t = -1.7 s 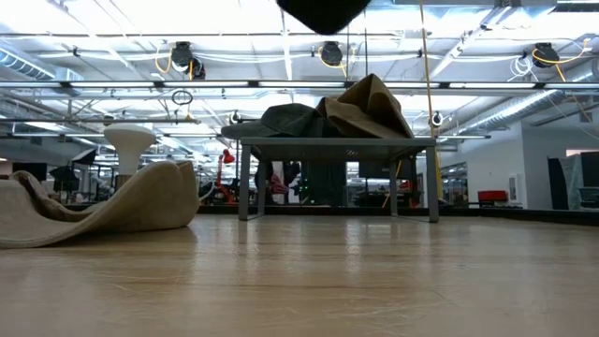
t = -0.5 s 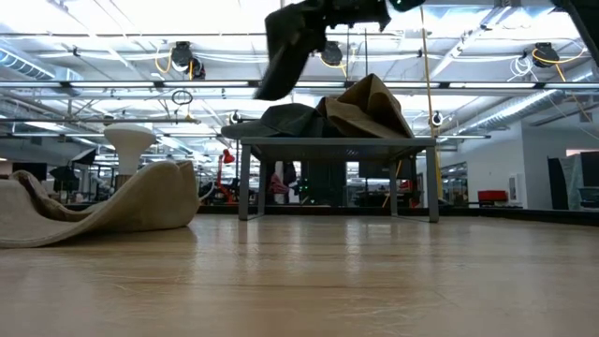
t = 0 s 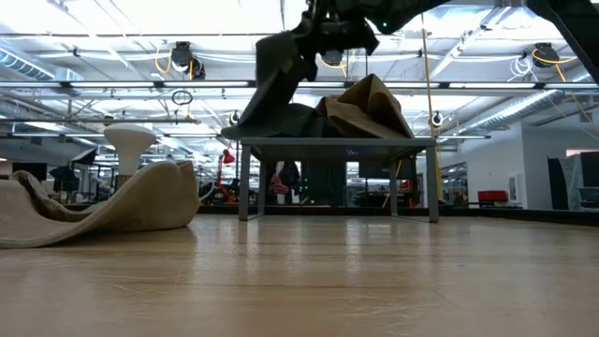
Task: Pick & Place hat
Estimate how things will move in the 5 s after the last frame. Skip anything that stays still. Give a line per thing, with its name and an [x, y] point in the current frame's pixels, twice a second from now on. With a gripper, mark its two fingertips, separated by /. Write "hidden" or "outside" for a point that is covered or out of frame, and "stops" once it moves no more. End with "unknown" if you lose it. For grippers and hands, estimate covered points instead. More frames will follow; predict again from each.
dark green cap: [275, 81] [277, 99] [276, 109] stops
robot's left gripper: outside outside outside outside outside outside outside outside outside outside outside/[19, 56]
robot's right gripper: [281, 35]/[281, 35] [296, 61]/[296, 61] [307, 81]/[307, 81] [307, 77]/[307, 78] [312, 80]/[315, 87] [321, 78]/[329, 92] [356, 35]/[363, 52] outside/[381, 1] outside outside outside/[373, 4]

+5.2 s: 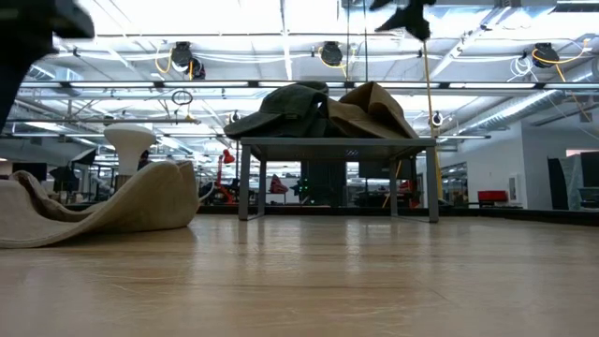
tan cap: [98, 206] [98, 206] [104, 207] [134, 195] [198, 46] hidden hidden hidden hidden hidden hidden
robot's left gripper: outside/[9, 101] outside/[32, 173] [40, 177]/[86, 167] [102, 153]/[102, 152] [151, 52]/[151, 52] outside outside outside outside outside outside
robot's right gripper: [371, 6]/[375, 25] [369, 15]/[370, 35] outside outside outside outside outside outside outside outside outside

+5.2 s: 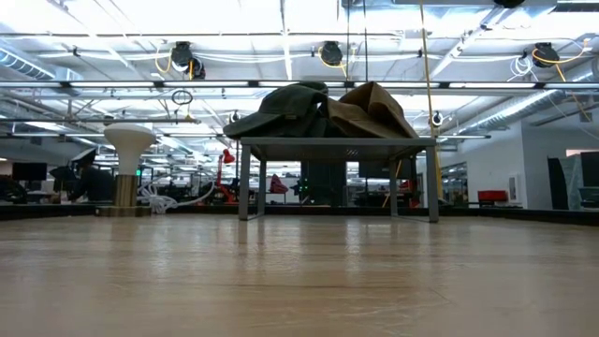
tan cap: hidden hidden hidden hidden [372, 30] [372, 60] [372, 89] [371, 101] stops
robot's right gripper: outside outside outside outside outside [418, 50]/[418, 51] [413, 77]/[413, 78] [412, 92]/[412, 93] [409, 88]/[409, 95] [409, 79]/[409, 101] [411, 93]/[413, 114]

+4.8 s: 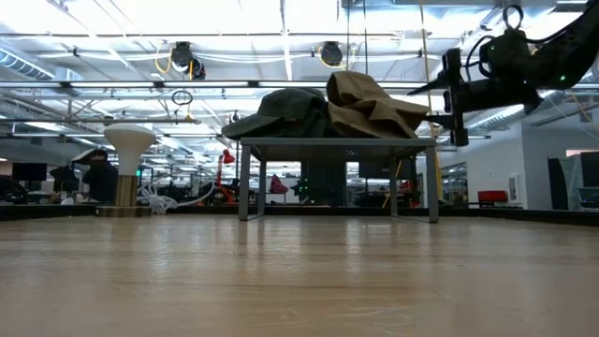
robot's left gripper: outside outside outside outside outside outside outside [194, 3]/outside [180, 41]/[175, 14] [174, 64]/[167, 39] [170, 67]/[163, 43]
robot's right gripper: [409, 89]/[410, 110] [416, 88]/[419, 108] [435, 77]/[439, 99] [445, 59]/[447, 82] [422, 38]/[421, 63] [399, 3]/[395, 33] outside/[392, 26] [407, 24]/[401, 49] [416, 23]/[410, 48] [451, 42]/[438, 66] [448, 86]/[441, 103]

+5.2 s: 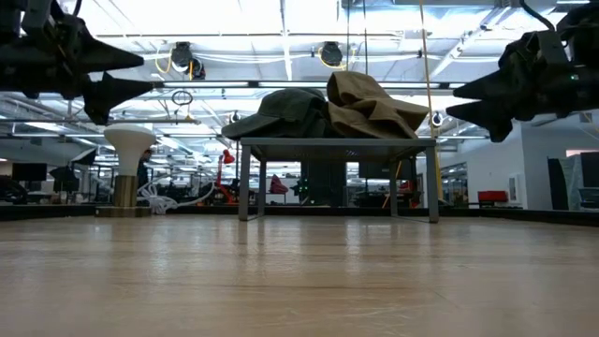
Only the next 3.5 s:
robot's right gripper: [452, 96]/[446, 113] [458, 105]/[452, 121] [452, 83]/[448, 101] stops

